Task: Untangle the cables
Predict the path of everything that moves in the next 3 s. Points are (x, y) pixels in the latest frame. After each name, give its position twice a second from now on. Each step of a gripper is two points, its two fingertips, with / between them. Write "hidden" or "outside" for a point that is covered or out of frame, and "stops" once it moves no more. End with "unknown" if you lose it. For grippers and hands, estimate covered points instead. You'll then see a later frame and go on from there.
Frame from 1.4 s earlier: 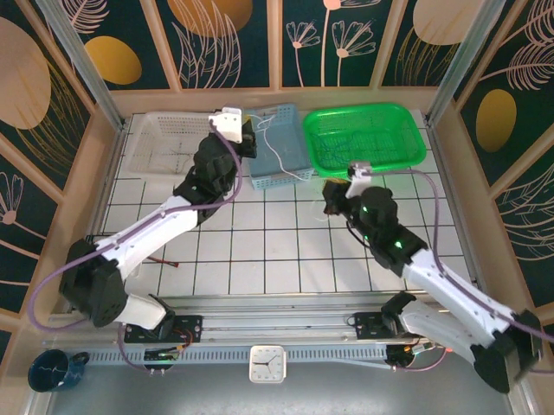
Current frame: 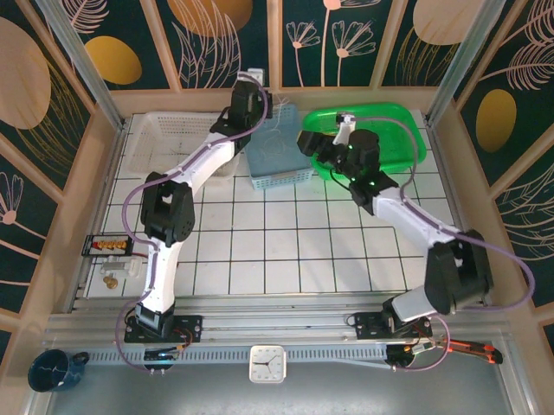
white cable: (278, 128) (274, 148) (277, 153) stops
robot's left gripper: (260, 92)/(260, 92) (243, 115)/(272, 118) (221, 128)/(252, 130) (158, 180)/(191, 173) (140, 202)/(171, 192) (146, 193)/(177, 187) (149, 190)/(180, 185)
robot's right gripper: (300, 133)/(318, 136) (321, 143)/(342, 145) (350, 163)/(379, 169) (394, 189)/(424, 205) (391, 200)/(420, 212) (377, 191)/(406, 197) (378, 184)/(407, 190)

